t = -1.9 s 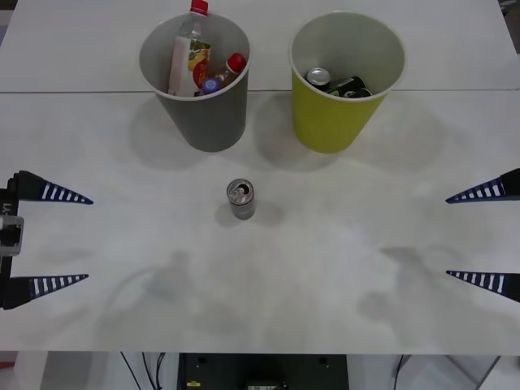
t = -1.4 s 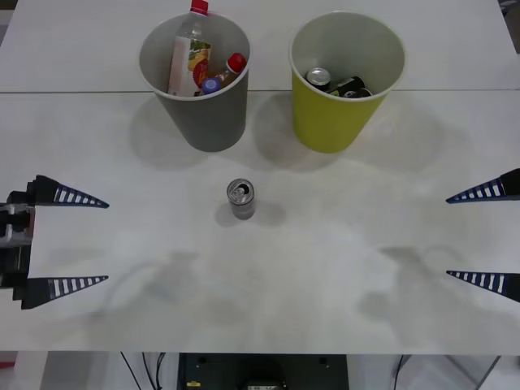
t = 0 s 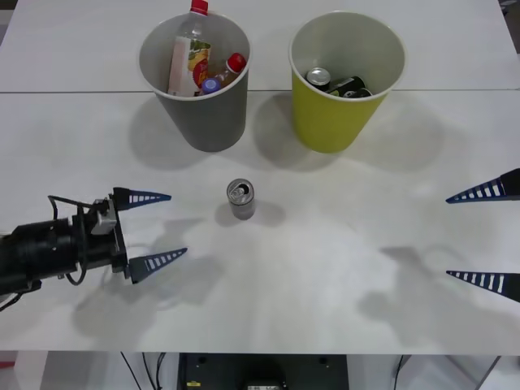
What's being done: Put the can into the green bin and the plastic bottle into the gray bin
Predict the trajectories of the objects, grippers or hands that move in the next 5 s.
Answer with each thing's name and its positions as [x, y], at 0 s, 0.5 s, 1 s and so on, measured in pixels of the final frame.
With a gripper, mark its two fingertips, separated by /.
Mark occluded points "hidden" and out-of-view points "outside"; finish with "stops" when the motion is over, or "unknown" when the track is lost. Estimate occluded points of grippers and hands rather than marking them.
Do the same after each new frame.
black Pepsi can: [241, 199] [241, 199] [241, 199] [241, 199] [241, 199] [242, 199] [245, 200] [238, 197] [214, 197] [184, 186] [155, 175]
robot's left gripper: [183, 249]/[168, 201] [209, 238]/[191, 195] [229, 230]/[207, 189] [249, 226]/[226, 185] [265, 218]/[241, 178] [269, 211]/[246, 177] [259, 194]/[255, 189] [252, 190]/[250, 187] [229, 192]/[227, 189] [198, 184]/[196, 181] [171, 173]/[170, 170]

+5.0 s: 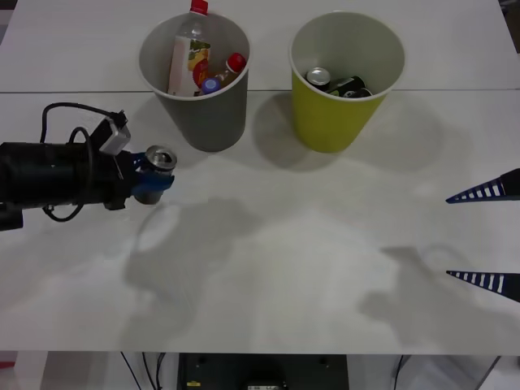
black Pepsi can: [155, 175] [150, 163] [197, 116] [267, 62] [320, 27] [348, 15] [349, 54] [351, 73] stops
robot's left gripper: [171, 173]/[170, 170] [168, 165]/[166, 161] [215, 118]/[213, 114] [283, 54]/[281, 51] [337, 13]/[334, 10] outside [382, 2]/outside [376, 25]/outside [308, 17]/outside [217, 36]/outside [143, 81]/[119, 33]

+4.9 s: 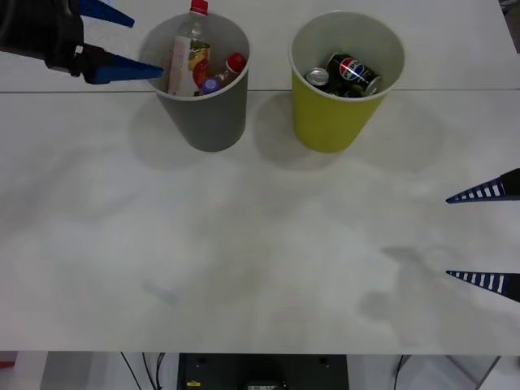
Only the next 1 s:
robot's left gripper: [160, 63]/[132, 19] [105, 139]/[88, 81] [77, 209]/[74, 143]

